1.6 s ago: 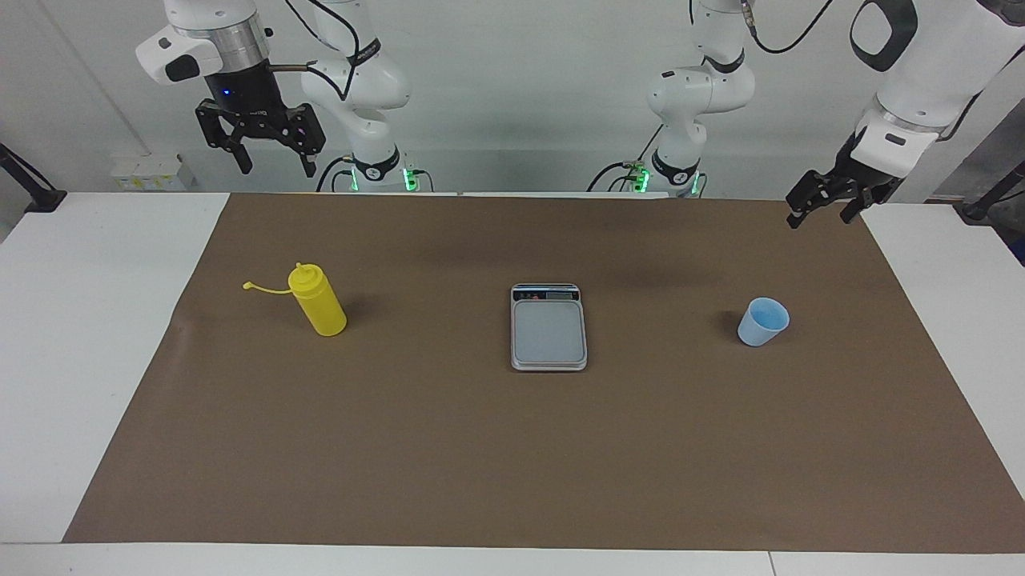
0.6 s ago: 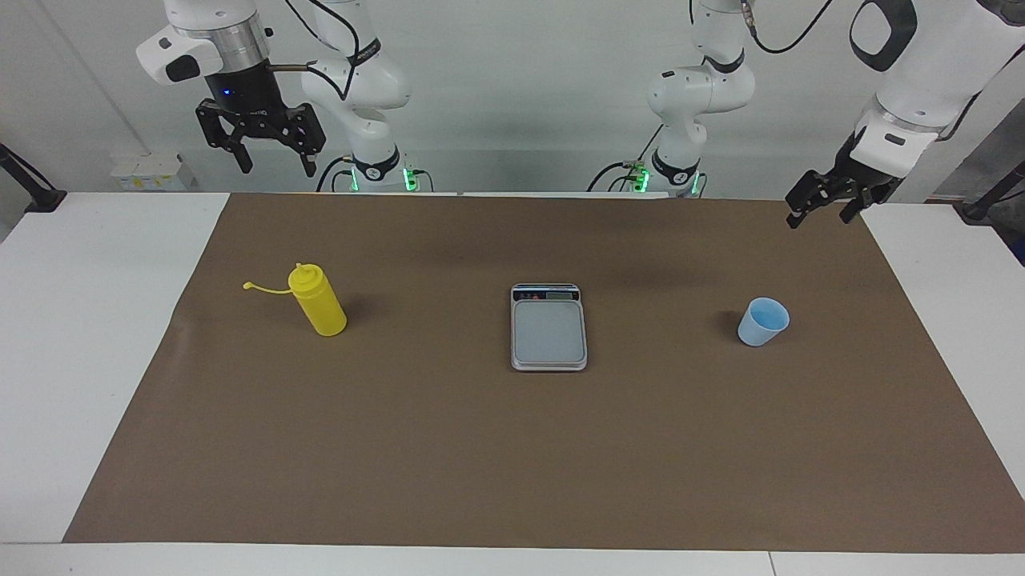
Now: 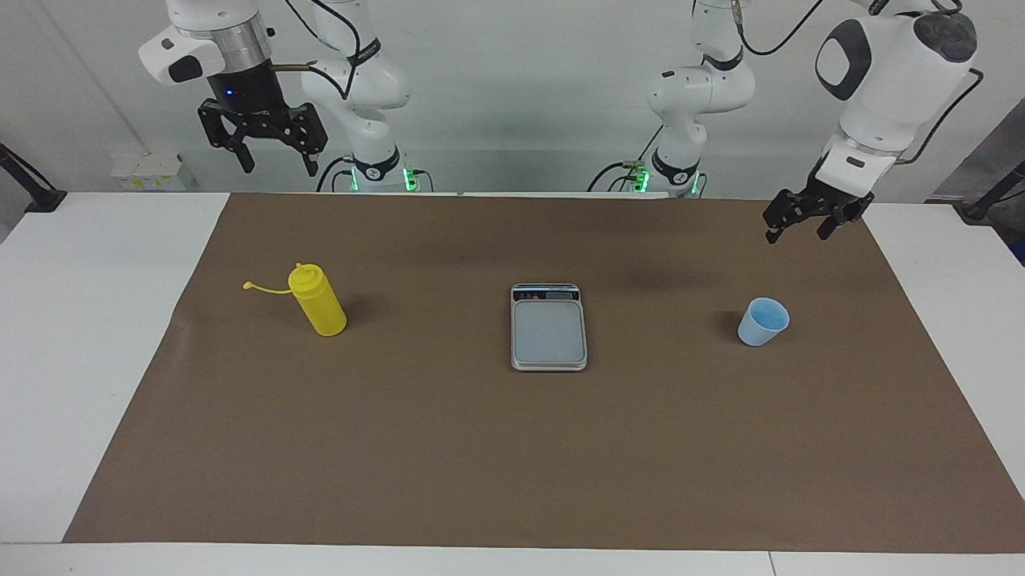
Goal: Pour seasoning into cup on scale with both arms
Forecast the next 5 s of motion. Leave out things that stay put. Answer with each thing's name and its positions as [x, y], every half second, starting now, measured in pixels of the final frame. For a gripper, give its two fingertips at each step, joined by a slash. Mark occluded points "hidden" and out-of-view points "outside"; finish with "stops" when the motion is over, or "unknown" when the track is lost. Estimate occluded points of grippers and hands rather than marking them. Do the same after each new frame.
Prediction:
robot's left gripper: [775, 239]/[823, 234] [756, 286]/[801, 284] [750, 309]/[794, 306] [738, 308]/[781, 306] [730, 309]/[774, 307] [726, 312]/[769, 311] [728, 313]/[767, 312] [726, 317]/[760, 316] [733, 319]/[751, 319] [739, 319]/[745, 319] [745, 319]/[747, 319]
robot's right gripper: [252, 168]/[311, 171] [253, 167]/[313, 170] [252, 172]/[311, 174] [253, 201]/[313, 201] [248, 185]/[309, 186] [243, 167]/[305, 167] [243, 167]/[305, 167] [242, 165]/[303, 165] [243, 178]/[303, 179] [250, 214]/[307, 216] [235, 211]/[291, 215]

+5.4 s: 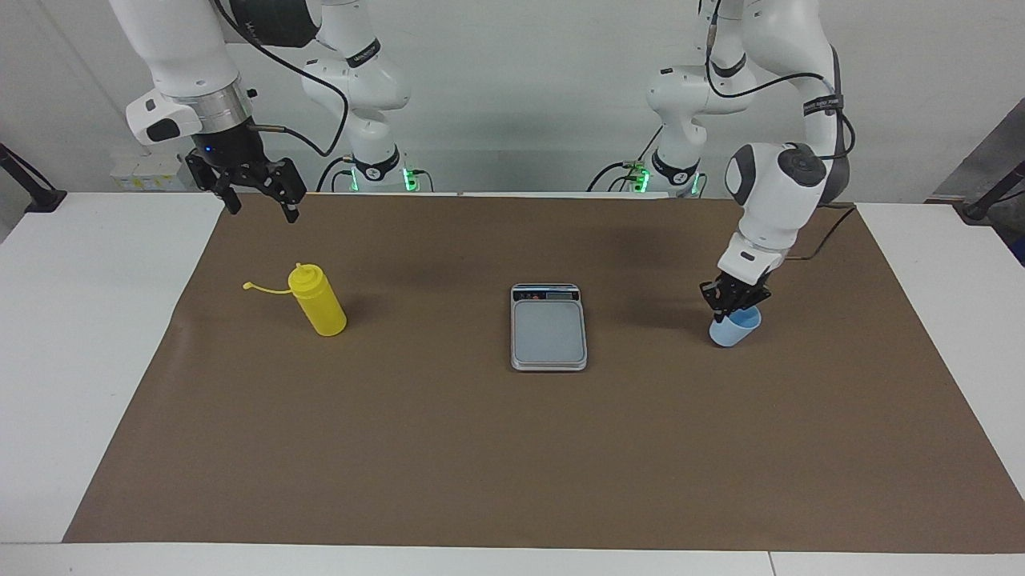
blue cup: [733, 325] [661, 313] [622, 297] [626, 301] [638, 307] [616, 300] [592, 321] [574, 334] [569, 334] stops
robot's left gripper: [720, 321]/[721, 321] [644, 309]/[646, 309] [603, 293]/[604, 293] [602, 299]/[604, 298] [627, 307]/[629, 307] [599, 298]/[601, 298] [575, 324]/[577, 323] [556, 337]/[558, 336] [552, 335]/[554, 335] [542, 338]/[562, 334] [542, 333]/[565, 329]

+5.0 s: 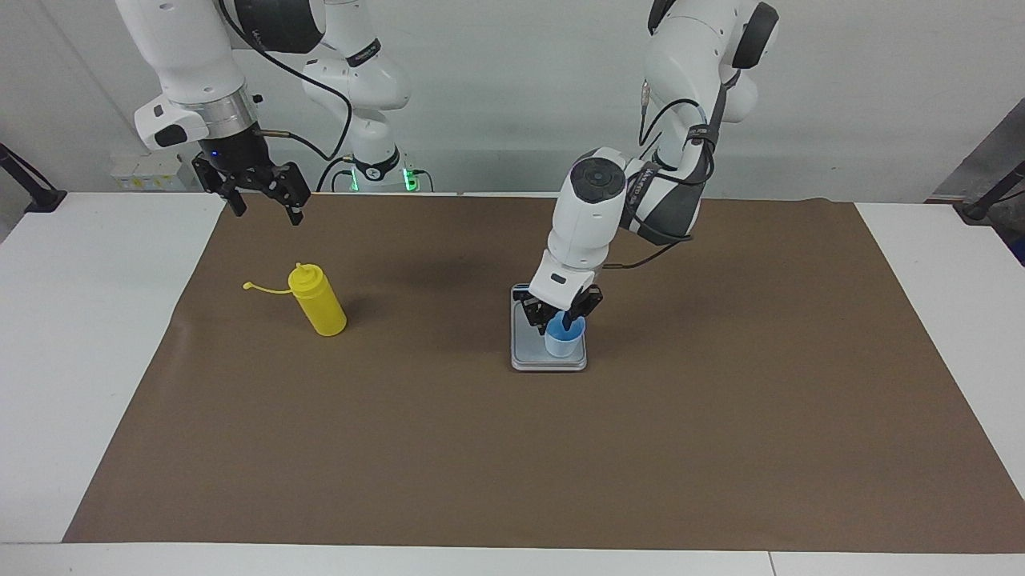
robot's left gripper: [542, 333]/[565, 329] [585, 329]/[609, 320] [740, 287]/[773, 278] [820, 231]/[856, 226] [782, 230]/[820, 225] [776, 222]/[815, 217] [769, 224]/[814, 219] [759, 224]/[806, 217] [785, 223]/[828, 212] [785, 223]/[828, 212] [800, 225]/[841, 212]
robot's right gripper: [243, 212]/[296, 221] [238, 219]/[293, 222] [231, 235]/[285, 224] [231, 252]/[277, 227] [242, 268]/[282, 238] [249, 285]/[284, 252] [266, 300]/[298, 265] [284, 312]/[314, 277] [306, 325]/[333, 290] [313, 329]/[339, 293] [315, 330]/[342, 294]

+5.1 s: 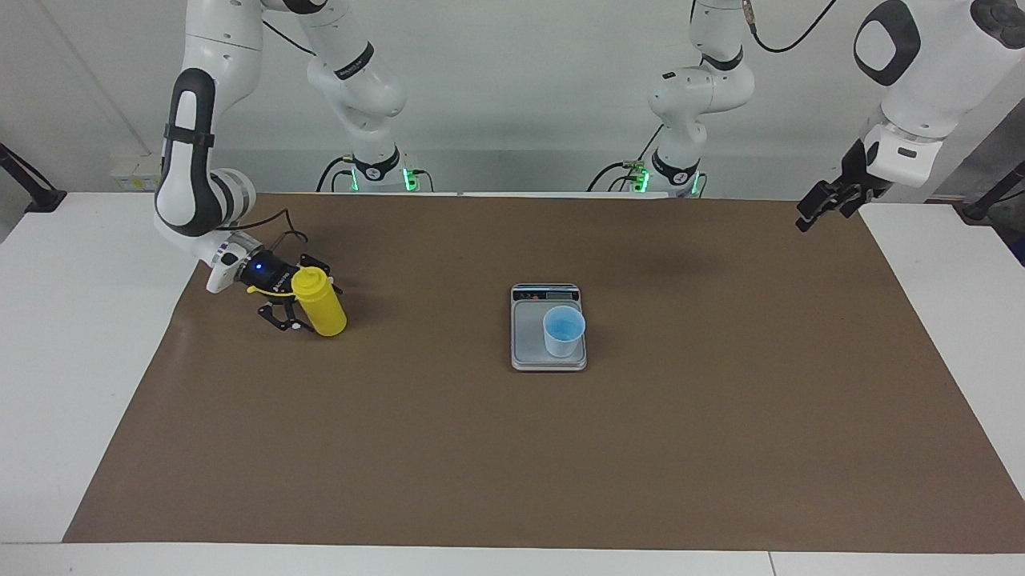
yellow squeeze bottle: [319, 301] [314, 305] [325, 307] [380, 308] [436, 304] [461, 306] [468, 314] [476, 321] [489, 322] [492, 317] [498, 312]
robot's left gripper: [805, 226]/[846, 212] [780, 230]/[825, 220] [767, 228]/[813, 220] [766, 222]/[820, 227] stops
robot's right gripper: [315, 330]/[341, 295] [323, 327]/[340, 305] [338, 330]/[353, 309] [388, 333]/[403, 312] [436, 329]/[450, 309] [457, 329]/[469, 310] [460, 336]/[469, 318] [469, 343]/[474, 325] [474, 345]/[478, 328] [478, 338]/[480, 323] [486, 334]/[484, 322]

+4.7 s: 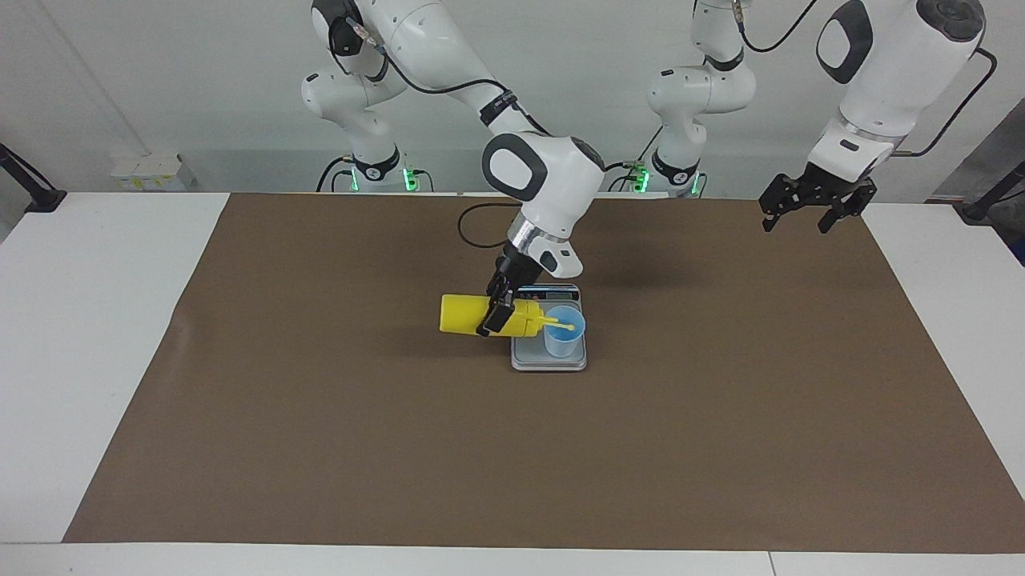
yellow squeeze bottle: [493, 315] [500, 311] [502, 305] [497, 300] [499, 297] [494, 291] [479, 285] [453, 286] [416, 294] [357, 304] [330, 313]
robot's right gripper: [480, 337]/[481, 323] [489, 332]/[485, 322] [494, 323]/[488, 318] [490, 317]/[482, 313] [490, 314]/[483, 311] [482, 308]/[485, 302] [468, 305]/[478, 297] [443, 306]/[459, 294] [409, 318]/[427, 302] [352, 331]/[371, 312] [325, 336]/[342, 317]

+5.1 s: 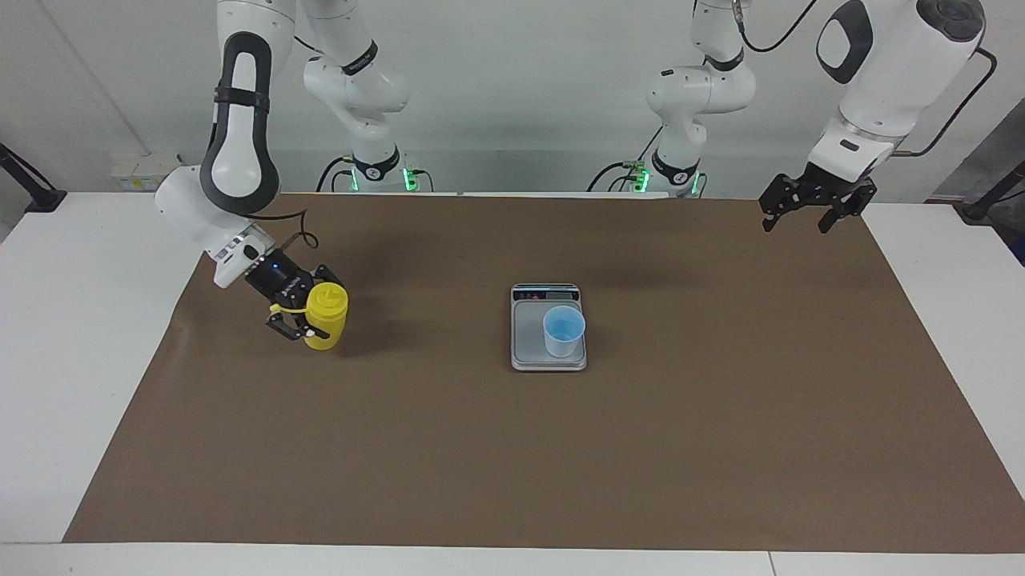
robot's right gripper: [330, 340]/[347, 320] [342, 345]/[358, 325] [336, 346]/[361, 317] [323, 346]/[353, 312] [299, 336]/[327, 304] [266, 327]/[293, 295] [238, 311]/[270, 276] [249, 268]/[290, 237] [267, 236]/[320, 218] [262, 229]/[318, 228] [246, 232]/[305, 236]

